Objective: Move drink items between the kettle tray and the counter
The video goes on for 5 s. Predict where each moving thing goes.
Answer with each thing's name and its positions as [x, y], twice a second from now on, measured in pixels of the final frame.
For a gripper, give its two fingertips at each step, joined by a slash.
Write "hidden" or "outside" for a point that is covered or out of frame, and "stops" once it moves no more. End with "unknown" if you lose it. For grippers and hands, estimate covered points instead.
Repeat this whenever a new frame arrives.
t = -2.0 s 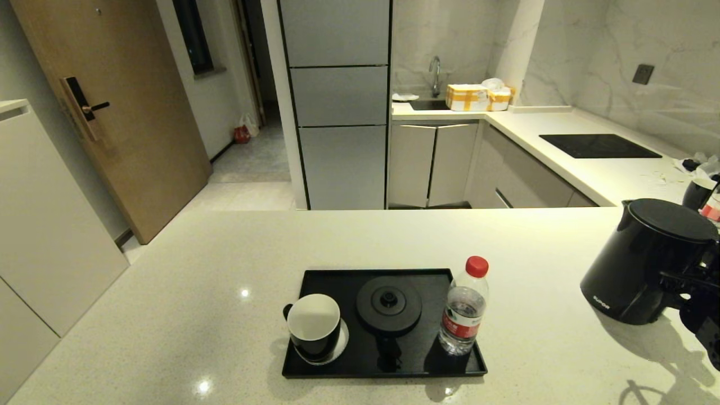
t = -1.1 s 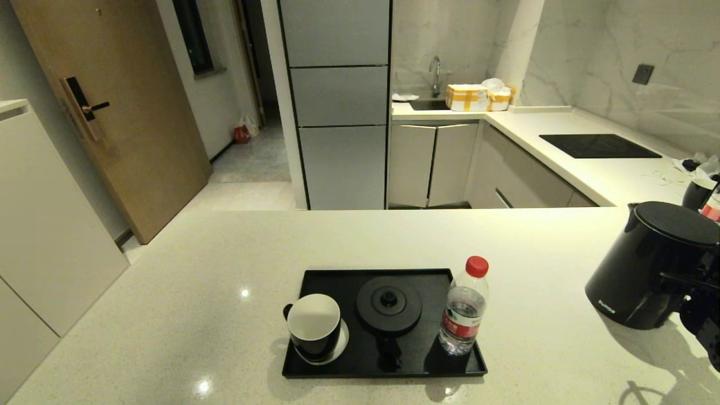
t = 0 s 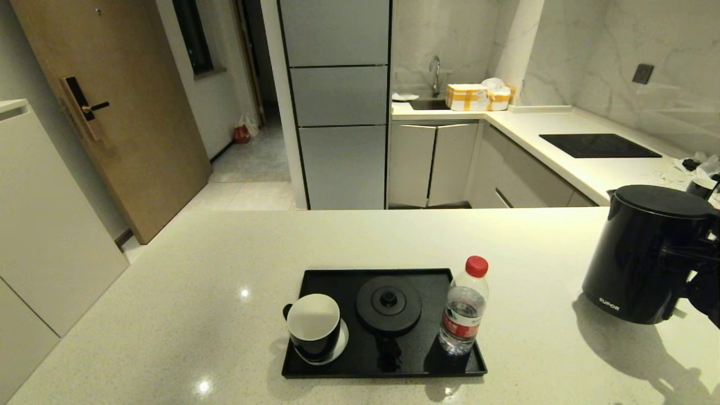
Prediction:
black electric kettle: [648, 254] [610, 245] [577, 222] [546, 203] [520, 187] [486, 186] [457, 188] [433, 200] [414, 210] [400, 217] [393, 223]
robot's right gripper: outside [684, 238]/[703, 243] [647, 214]/[665, 219] [617, 193]/[634, 197] [586, 177]/[602, 181] [545, 172]/[559, 175] [515, 171]/[529, 174] [489, 178]/[502, 181] [467, 185]/[480, 187] [453, 191]/[465, 192] [441, 196]/[453, 196]

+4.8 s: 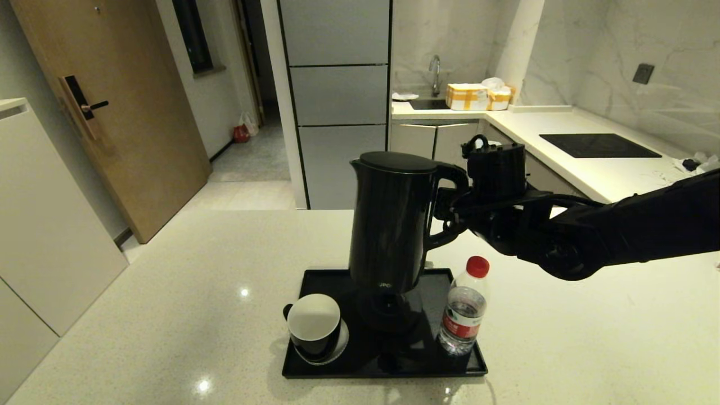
black electric kettle: [395, 222] [390, 225] [385, 229] [377, 233] [383, 230] [384, 232] [386, 236] [389, 239] [390, 242] [389, 246] [389, 249]
robot's right gripper: [444, 196]/[456, 197] [438, 194]/[450, 194] [428, 192]/[440, 192] [423, 196]/[434, 195] [425, 196]/[435, 196] [423, 197]/[434, 196] [422, 202]/[432, 201] [426, 199]/[435, 198] [423, 203]/[432, 202] [423, 207]/[432, 206] [423, 211]/[433, 210]

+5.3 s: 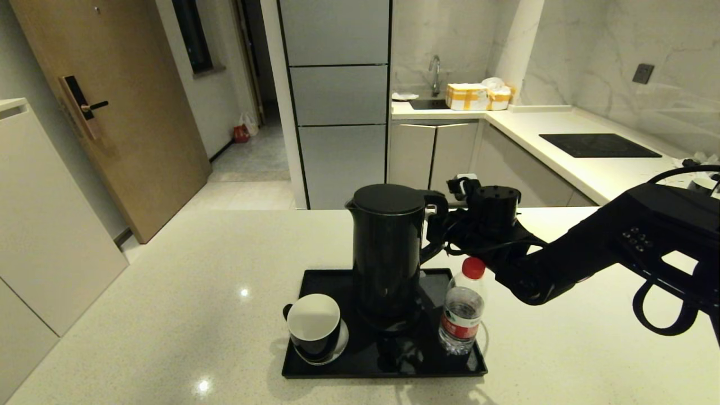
robot's right gripper: [422, 214]/[431, 212] [416, 220]/[425, 219] [421, 225]/[429, 223] [424, 220]/[432, 219] [425, 214]/[434, 213] [426, 217]/[435, 215] [427, 218]/[436, 217] [419, 228]/[428, 226] [419, 229]/[428, 227] stops

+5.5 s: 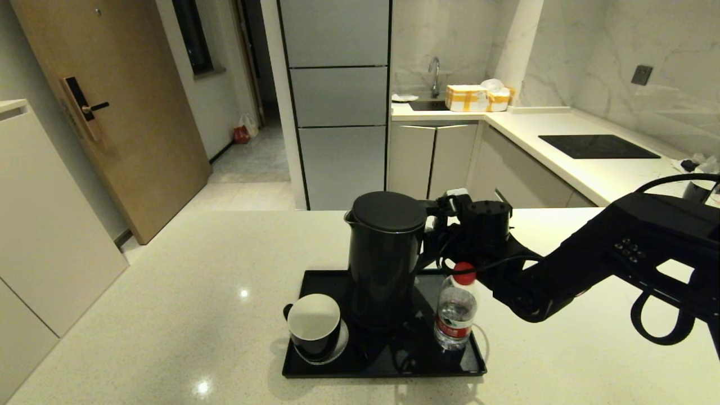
robot's right gripper: [424, 230]/[433, 228] [426, 223]/[435, 221] [425, 223]/[434, 221] [421, 230]/[430, 228] [422, 233]/[431, 231] [414, 236]/[439, 230] [410, 236]/[444, 228] [411, 234]/[448, 227] [416, 232]/[452, 226] [416, 232]/[453, 226] [422, 220]/[458, 215]

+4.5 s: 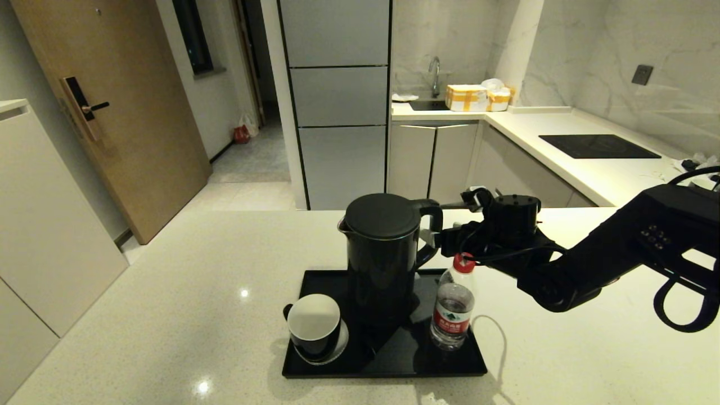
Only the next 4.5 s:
robot's right gripper: [416, 233]/[452, 226] [421, 221]/[457, 216] [433, 216]/[468, 212] [440, 210]/[475, 207] [458, 184]/[494, 186] [531, 140]/[552, 145] [663, 95]/[665, 96] [707, 9]/[708, 10] outside outside

